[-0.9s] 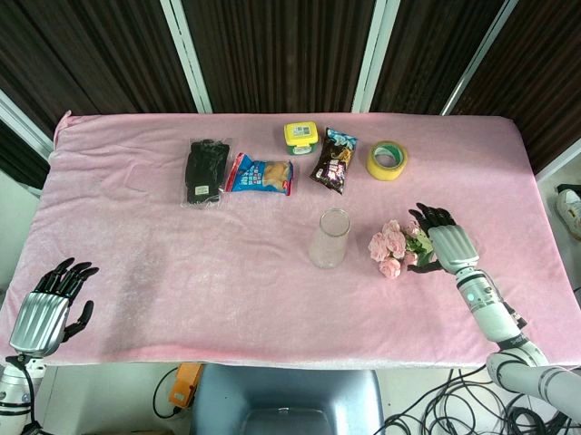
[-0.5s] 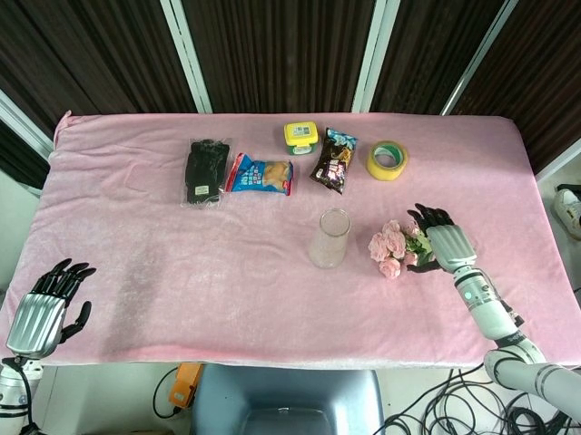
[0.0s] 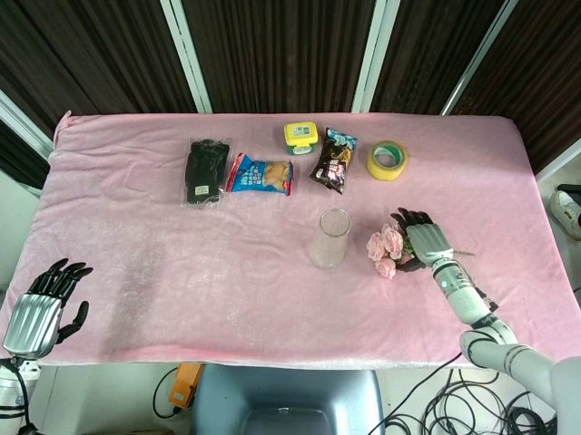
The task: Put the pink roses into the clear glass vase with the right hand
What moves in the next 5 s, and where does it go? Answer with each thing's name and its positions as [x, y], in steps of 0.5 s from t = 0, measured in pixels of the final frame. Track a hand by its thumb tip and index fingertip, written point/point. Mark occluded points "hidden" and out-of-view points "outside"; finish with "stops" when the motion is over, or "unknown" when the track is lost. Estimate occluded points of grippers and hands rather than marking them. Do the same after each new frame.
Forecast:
pink rose bouquet: [401, 248] [401, 247] [403, 228] [373, 206] [343, 186] [322, 173] [312, 179] [316, 194] [329, 203] [333, 214] [332, 217]
right robot hand: [397, 267]/[390, 215] [394, 262]/[389, 223] [399, 243]/[395, 204] [372, 215]/[364, 176] [343, 191]/[330, 152] [323, 178]/[310, 138] [314, 184]/[299, 148] [318, 198]/[302, 163] [333, 211]/[314, 165] [340, 227]/[332, 152] [351, 237]/[368, 168]

